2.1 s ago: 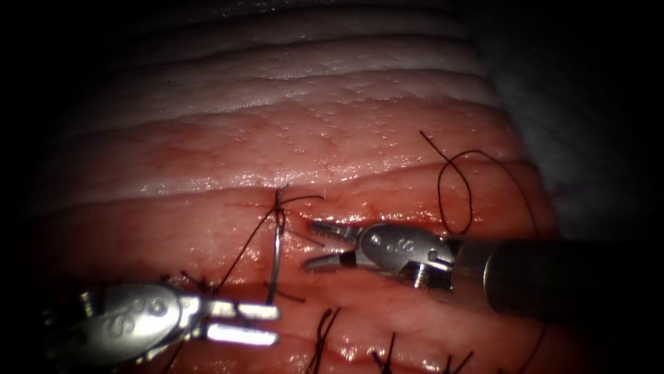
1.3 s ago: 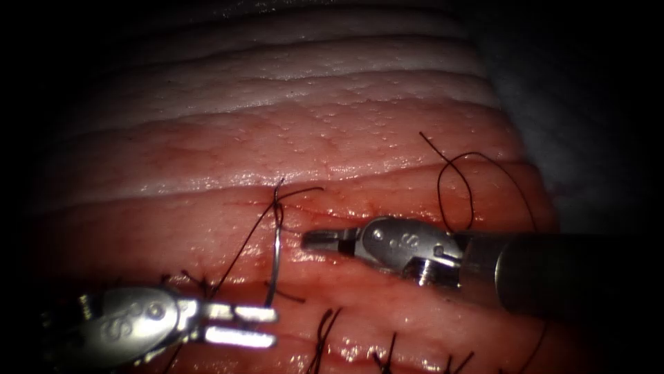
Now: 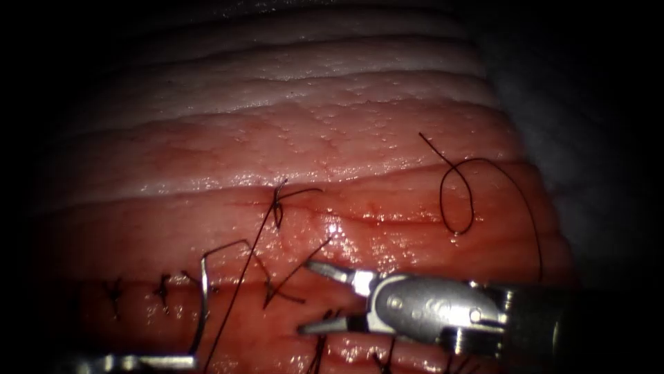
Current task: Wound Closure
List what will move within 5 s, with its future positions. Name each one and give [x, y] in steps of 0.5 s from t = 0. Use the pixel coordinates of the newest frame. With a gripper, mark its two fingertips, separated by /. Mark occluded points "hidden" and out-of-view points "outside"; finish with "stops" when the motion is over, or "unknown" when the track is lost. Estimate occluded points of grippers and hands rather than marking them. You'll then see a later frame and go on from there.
curved metal suture needle: [202, 310] [185, 279] [185, 264] [183, 267] [170, 273] [138, 238] [141, 231] [144, 225] [142, 223] [112, 199] [96, 179]
black suture thread: [363, 246] [358, 243] [357, 241] [352, 246] [340, 252] [319, 245] [318, 247] [317, 249] [306, 255] [290, 240] [282, 223]
left gripper: [195, 362]/[194, 373] [179, 331]/[178, 358] [179, 314]/[179, 341] [177, 318]/[177, 345] [163, 325]/[163, 352] [132, 286]/[133, 312] [136, 278]/[137, 303] [140, 269]/[141, 294] [137, 268]/[139, 292] [105, 240]/[108, 261] [91, 217]/[93, 238]
right gripper: [306, 265]/[298, 329] [319, 223]/[314, 266] [322, 243]/[320, 260] [304, 287]/[300, 314] [285, 303]/[280, 355] [329, 225]/[330, 283] [323, 268]/[323, 307] [318, 312]/[317, 330] [280, 358]/[280, 369] [301, 283]/[306, 324] [324, 218]/[327, 258]

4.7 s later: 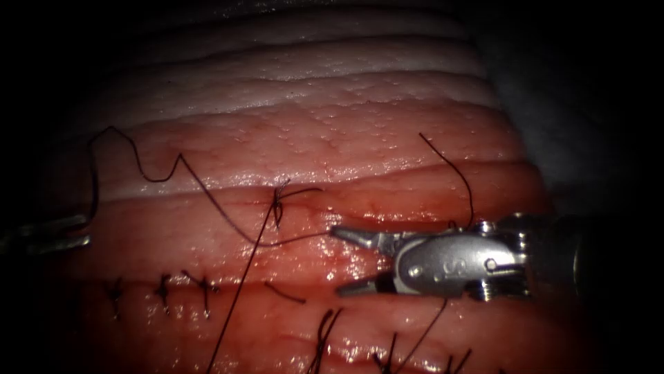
curved metal suture needle: [93, 182] [98, 178] [103, 172] [104, 180] [102, 185] [103, 178] [101, 175] [104, 157] [111, 136] [107, 142] [108, 144]
black suture thread: [282, 230] [281, 219] [267, 237] [270, 273] [264, 241] [262, 214] [262, 210] [249, 221] [225, 256] [211, 250] [218, 215]
left gripper: [87, 220]/[90, 240] [93, 215]/[95, 236] [100, 209]/[103, 229] [100, 219]/[103, 239] [99, 223]/[102, 244] [100, 216]/[103, 236] [99, 212]/[102, 232] [103, 189]/[106, 208] [111, 164]/[114, 181] [106, 168]/[108, 185] [108, 170]/[110, 187]
right gripper: [330, 230]/[337, 291] [320, 211]/[321, 236] [305, 311]/[305, 326] [272, 370]/[272, 372] [286, 348]/[294, 360] [330, 241]/[337, 298] [321, 231]/[323, 259] [310, 273]/[310, 284] outside outside [306, 306]/[312, 369]

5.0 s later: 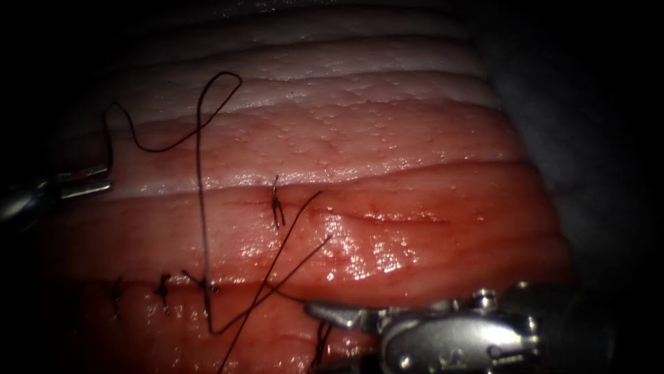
curved metal suture needle: [108, 144] [106, 144] [107, 127] [108, 99] [111, 103] [112, 104] [113, 106] [114, 107] [116, 107] [119, 108] [134, 107]
black suture thread: [218, 215] [222, 199] [236, 201] [213, 237] [210, 237] [207, 235] [205, 233] [202, 232] [206, 227] [210, 222] [213, 218]
left gripper: [108, 170]/[110, 187] [106, 171]/[108, 188] [108, 148]/[111, 164] [107, 111]/[110, 125] [112, 117]/[114, 132] [113, 118]/[116, 133] [114, 119]/[117, 134] [115, 121]/[118, 135] [118, 122]/[120, 136] [120, 123]/[123, 137] [133, 120]/[135, 134]
right gripper: [306, 306]/[312, 369] [326, 206]/[330, 261] [311, 261]/[311, 271] outside outside outside outside [311, 206]/[313, 260] outside outside outside

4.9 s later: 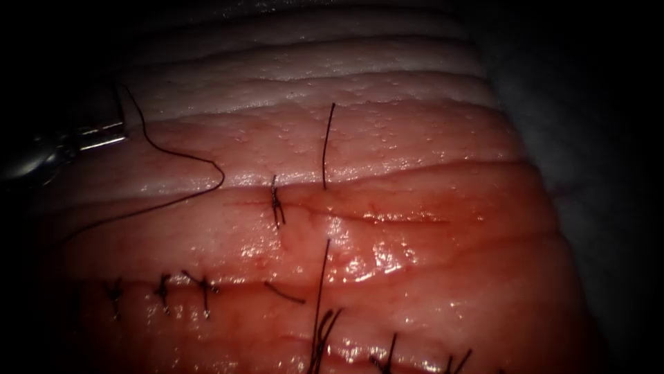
curved metal suture needle: [120, 108] [189, 100] [258, 93] [306, 94] [314, 102] stops
black suture thread: [213, 218] [215, 217] [217, 216] [218, 214] [218, 212] [218, 213] [218, 216] [225, 221] [223, 220] [224, 220] [233, 224]
left gripper: [122, 124]/[124, 138] [174, 105]/[176, 116] [226, 86]/[227, 94] [245, 71]/[247, 95] [241, 101]/[247, 167] [293, 208]/[290, 291] [339, 330]/[327, 369] [343, 328]/[339, 335] [339, 271]/[337, 283] [339, 255]/[330, 285] [346, 258]/[326, 317]
right gripper: outside outside outside [386, 330]/[387, 373] [389, 322]/[391, 373] [406, 310]/[408, 369] [418, 304]/[421, 362] [408, 296]/[409, 358] [356, 225]/[355, 289] [338, 175]/[336, 226] [356, 166]/[354, 195]

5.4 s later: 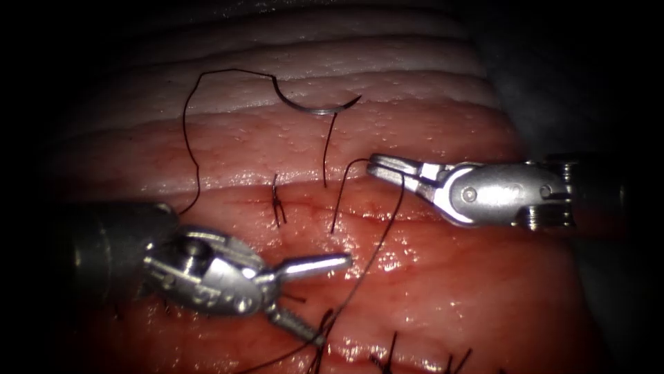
black suture thread: [240, 228] [234, 222] [229, 216] [223, 211] [213, 206] [203, 201] [207, 192] [220, 185] [228, 195] [217, 191] [206, 188]
left gripper: [352, 260]/[323, 342] [312, 264]/[292, 322] [273, 267]/[262, 303] [233, 271]/[231, 284] [226, 241]/[224, 255] [219, 211]/[218, 226] [241, 163]/[240, 176] [278, 137]/[278, 147] [296, 218]/[295, 229] [305, 188]/[304, 199] [314, 157]/[313, 170]
right gripper: [370, 159]/[368, 169] [370, 162]/[368, 172] [369, 166]/[367, 176] [368, 169]/[366, 179] [330, 165]/[329, 174] [291, 160]/[291, 170] [279, 161]/[281, 191] [283, 158]/[286, 215] [288, 130]/[278, 194] [285, 146]/[276, 207] [282, 163]/[275, 221]

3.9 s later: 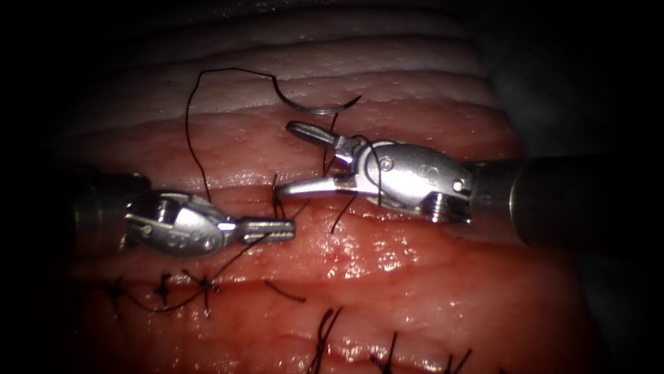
black suture thread: [230, 195] [219, 192] [208, 188] [197, 185] [197, 184] [203, 194] [206, 199] [206, 199] [206, 199] [208, 195] [211, 170]
left gripper: [295, 224]/[294, 235] [303, 194]/[302, 205] [312, 163]/[311, 176] [321, 133]/[320, 146] [310, 127]/[309, 137] [304, 171]/[303, 180] [325, 199]/[324, 208] [334, 189]/[332, 198] [342, 179]/[340, 188] [330, 155]/[328, 165] [331, 89]/[330, 98]
right gripper: [288, 127]/[278, 191] [286, 143]/[277, 205] [283, 159]/[275, 218] [280, 176]/[274, 232] [280, 176]/[273, 210] [306, 150]/[293, 183] [317, 144]/[300, 178] [314, 130]/[303, 151] [310, 116]/[306, 124] [317, 151]/[313, 159] [324, 197]/[318, 204]

